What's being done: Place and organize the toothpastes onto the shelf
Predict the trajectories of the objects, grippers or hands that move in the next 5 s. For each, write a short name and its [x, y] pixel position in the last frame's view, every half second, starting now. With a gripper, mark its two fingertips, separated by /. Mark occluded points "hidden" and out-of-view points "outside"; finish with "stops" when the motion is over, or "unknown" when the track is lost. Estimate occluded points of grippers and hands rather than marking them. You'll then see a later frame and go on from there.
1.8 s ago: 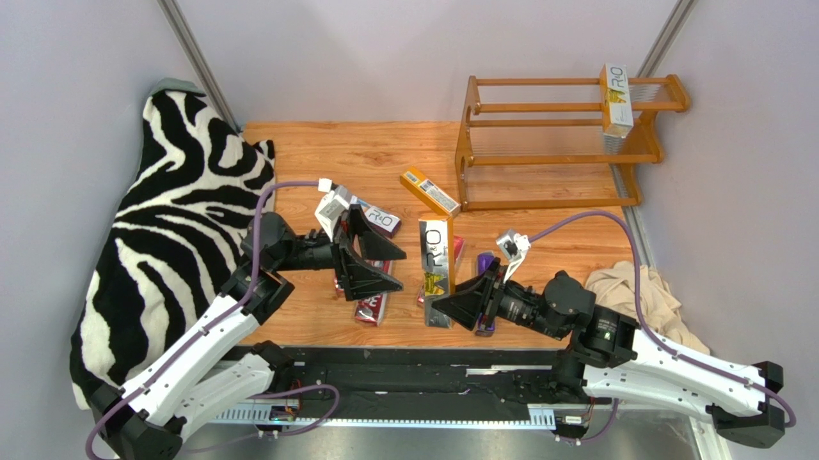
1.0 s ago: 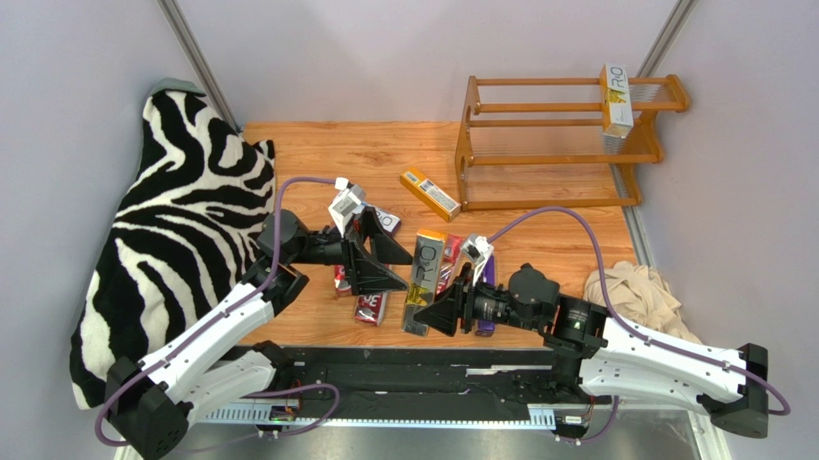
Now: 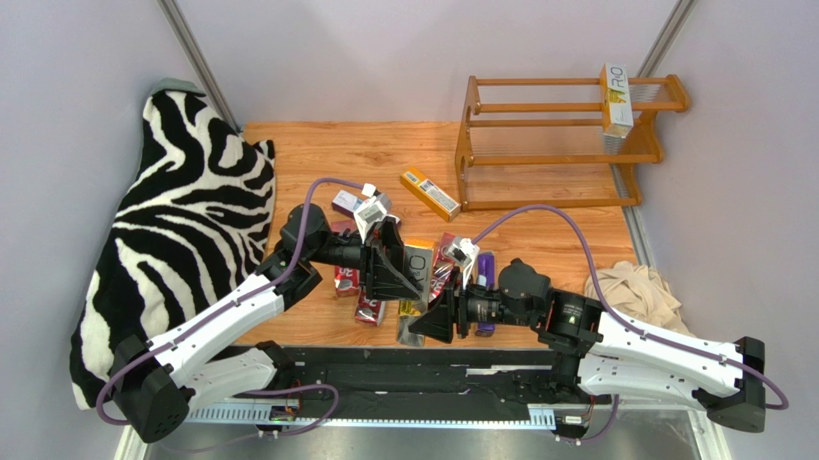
silver and yellow toothpaste box: [415, 294] [415, 294] [415, 266] [405, 237] [402, 230] [407, 231] [410, 233] [429, 228] [442, 221] [452, 174] [488, 122]
robot's left gripper: [427, 276]/[422, 295] [427, 278]/[424, 290] [422, 247]/[422, 257] [402, 217]/[402, 223] [400, 211]/[399, 214] [406, 214]/[404, 218] [407, 214]/[405, 219] [398, 223]/[409, 237] [350, 226]/[380, 237] [348, 245]/[379, 255] [348, 251]/[379, 261]
robot's right gripper: [411, 328]/[417, 318] [411, 328]/[417, 318] [438, 306]/[449, 288] [446, 299]/[450, 277] [429, 291]/[436, 270] [427, 277]/[432, 264] [429, 274]/[433, 266] [447, 266]/[452, 261] [460, 260]/[467, 258] [465, 205]/[476, 207] [502, 144]/[509, 151]

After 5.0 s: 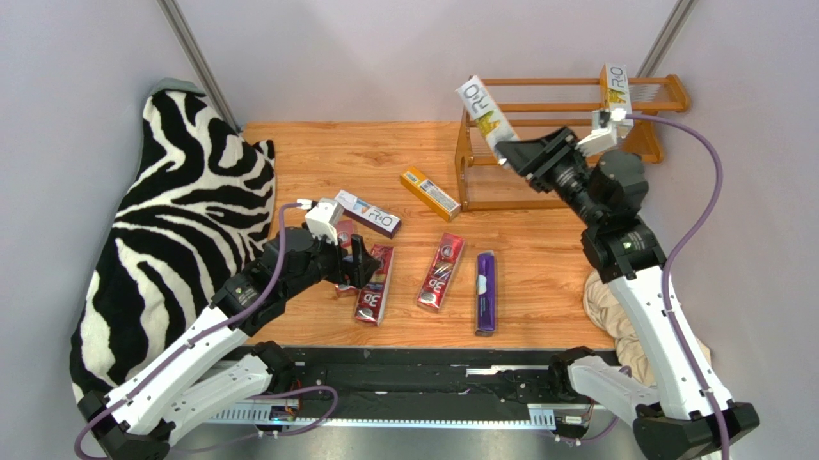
silver and yellow toothpaste box: [489, 120] [532, 110] [574, 113] [585, 119] [595, 115] [600, 110] [598, 106] [598, 104] [598, 103] stops
robot's left gripper: [348, 251]/[379, 261] [349, 252]/[380, 263] [351, 252]/[382, 263] [353, 253]/[383, 264] [354, 254]/[384, 266] [354, 255]/[384, 266] [355, 256]/[385, 267] [356, 257]/[386, 268] [360, 258]/[389, 270] [368, 252]/[395, 266] [369, 253]/[396, 267]
robot's right gripper: [502, 144]/[509, 151] [540, 124]/[541, 135] [580, 128]/[579, 140] [590, 131]/[588, 143] [600, 132]/[597, 143] [607, 125]/[604, 137] [606, 121]/[603, 132] [607, 116]/[600, 136] [611, 107]/[604, 127] [607, 110]/[603, 122] [605, 106]/[600, 118]

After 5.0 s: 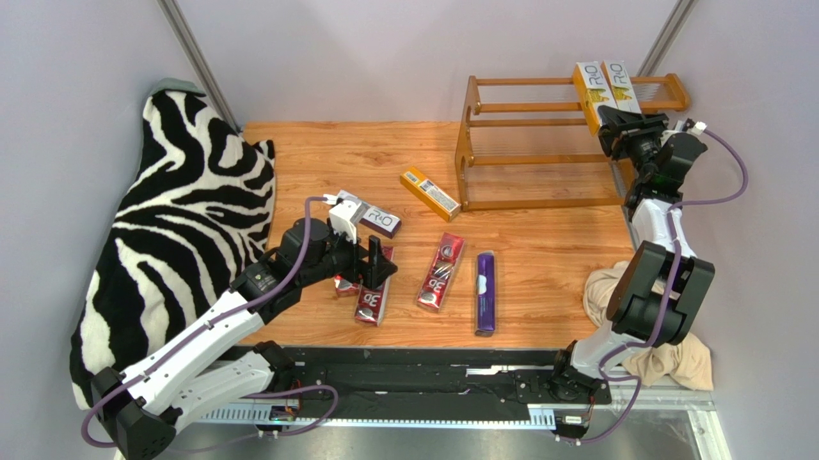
robot's right gripper: [605, 106]/[600, 118] [598, 104]/[593, 115] [600, 97]/[593, 117] [606, 89]/[597, 120] [603, 96]/[595, 127] [602, 103]/[594, 134] [601, 114]/[597, 136] [598, 120]/[595, 136] [601, 113]/[597, 129] [602, 104]/[593, 134] [589, 133]/[588, 160]

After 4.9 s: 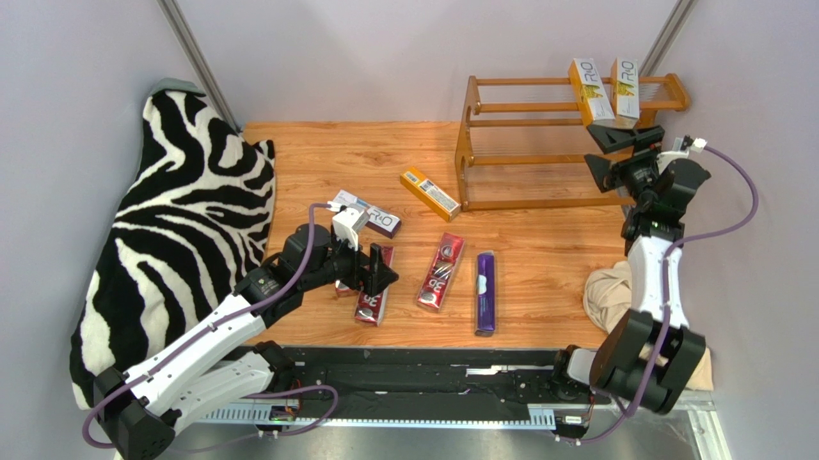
orange toothpaste box: [430, 194] [430, 194] [430, 194] [430, 194] [430, 194] [432, 194] [428, 198] [409, 224] [417, 211] [406, 204] [397, 205]
robot's left gripper: [372, 260]/[397, 275] [373, 253]/[402, 263] [399, 206]/[432, 207] [412, 202]/[442, 194] [415, 198]/[443, 187] [421, 194]/[442, 185] [422, 197]/[437, 191] [403, 224]/[419, 220] [411, 209]/[426, 206] [398, 203]/[415, 201] [389, 203]/[405, 202]
robot's right gripper: [592, 125]/[589, 153] [560, 203]/[571, 225] [543, 247]/[559, 267] [538, 257]/[557, 276] [534, 264]/[554, 281] [531, 267]/[551, 283] [530, 268]/[550, 284] [524, 270]/[542, 284] [538, 231]/[552, 247] [492, 209]/[509, 216] [407, 250]/[433, 251]

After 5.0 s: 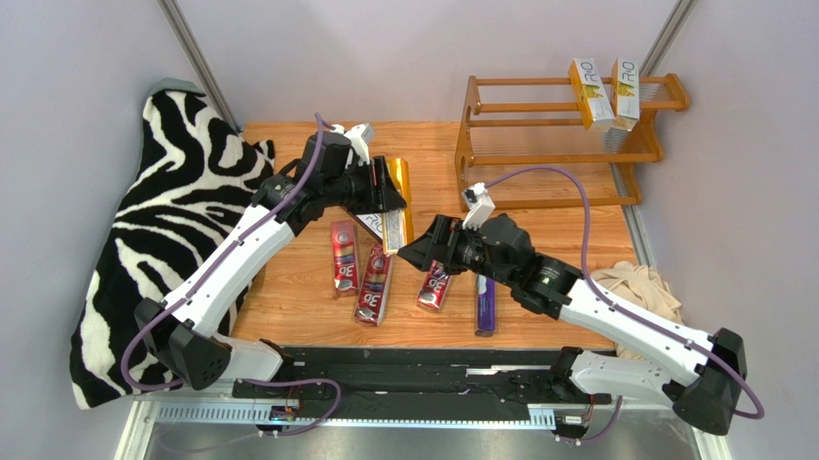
orange toothpaste box: [397, 206] [390, 215] [392, 216] [407, 227] [418, 225] [402, 224] [402, 229] [396, 234] [395, 238] [394, 235] [389, 220]
robot's left gripper: [388, 205]/[404, 203] [383, 213]/[399, 212] [376, 211]/[401, 210] [355, 198]/[379, 198] [389, 202]/[386, 211] [389, 203]/[381, 218] [398, 208]/[396, 220] [405, 222]/[404, 236] [409, 233]/[406, 242] [409, 234]/[407, 241] [402, 212]/[399, 217]
robot's right gripper: [401, 250]/[428, 252] [384, 237]/[402, 240] [387, 239]/[398, 241] [406, 250]/[416, 251] [417, 252]/[424, 250] [403, 253]/[408, 250] [395, 260]/[400, 257] [393, 267]/[398, 263] [396, 269]/[402, 264] [398, 270]/[405, 264] [422, 259]/[434, 249]

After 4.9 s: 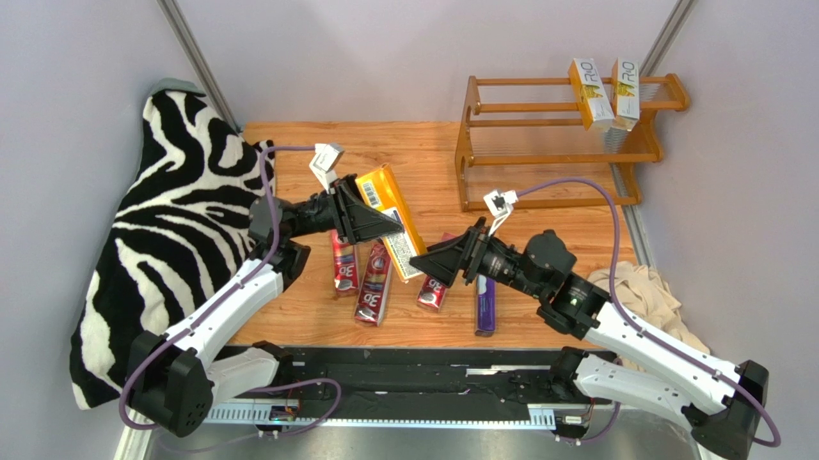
orange toothpaste box: [392, 222] [381, 211] [381, 210] [379, 208] [399, 208] [421, 200] [448, 164] [496, 111] [534, 106] [546, 107] [555, 102]
robot's left gripper: [406, 217]/[403, 224] [391, 204]/[388, 204] [391, 202]/[388, 202] [391, 201]/[388, 201] [400, 219]/[400, 221] [351, 241]/[370, 251] [351, 252]/[374, 258] [350, 259]/[374, 265] [350, 263]/[374, 270] stops
robot's right gripper: [413, 259]/[427, 250] [425, 261]/[434, 248] [407, 252]/[417, 243] [407, 240]/[412, 236] [419, 242]/[424, 239] [446, 239]/[453, 239] [460, 194]/[469, 196] [513, 132]/[518, 140] [540, 124]/[542, 135] [557, 124]/[557, 134] [561, 122]/[559, 132]

